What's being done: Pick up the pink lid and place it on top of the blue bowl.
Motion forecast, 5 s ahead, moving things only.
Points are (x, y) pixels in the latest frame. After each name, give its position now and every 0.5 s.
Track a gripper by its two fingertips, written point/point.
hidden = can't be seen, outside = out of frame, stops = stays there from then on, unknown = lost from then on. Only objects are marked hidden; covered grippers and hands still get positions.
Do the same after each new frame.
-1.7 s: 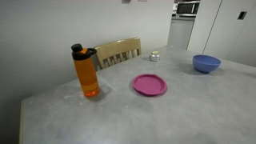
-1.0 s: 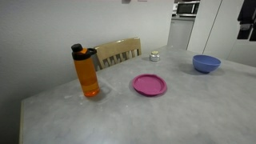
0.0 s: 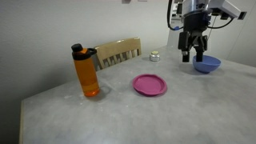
pink lid: (150, 85) (150, 85) (150, 85) (150, 85) (150, 85) (150, 85) (150, 85) (150, 85) (148, 85) (148, 85) (158, 77)
gripper: (199, 62)/(187, 62) (198, 61)/(186, 62) (192, 65)/(179, 69) (173, 64)/(163, 69) (159, 67)/(153, 70) (158, 73)/(152, 77) (157, 73)/(152, 76) (156, 76)/(151, 78) (154, 77)/(152, 78) (153, 78)/(152, 78) (158, 68)/(158, 68)

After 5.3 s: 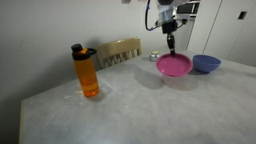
pink lid: (174, 65) (203, 53) (214, 54) (214, 55) (211, 57) (210, 57) (209, 57) (207, 58) (210, 59) (212, 61) (213, 62)
blue bowl: (206, 64) (206, 64) (206, 64) (206, 64) (206, 64) (206, 64) (206, 64) (207, 64) (209, 65) (211, 67) (212, 68)
gripper: (174, 55)/(174, 55) (198, 44)/(198, 44) (209, 45)/(210, 45) (208, 50)/(208, 50) (206, 49)/(206, 49) (205, 51)/(206, 51) (203, 53)/(204, 53) (201, 51)/(202, 51) (202, 53)/(202, 53) (204, 55)/(205, 55) (204, 56)/(205, 56)

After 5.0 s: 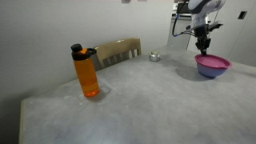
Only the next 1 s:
gripper: (204, 56)/(205, 56) (200, 51)/(204, 52) (205, 35)/(209, 39)

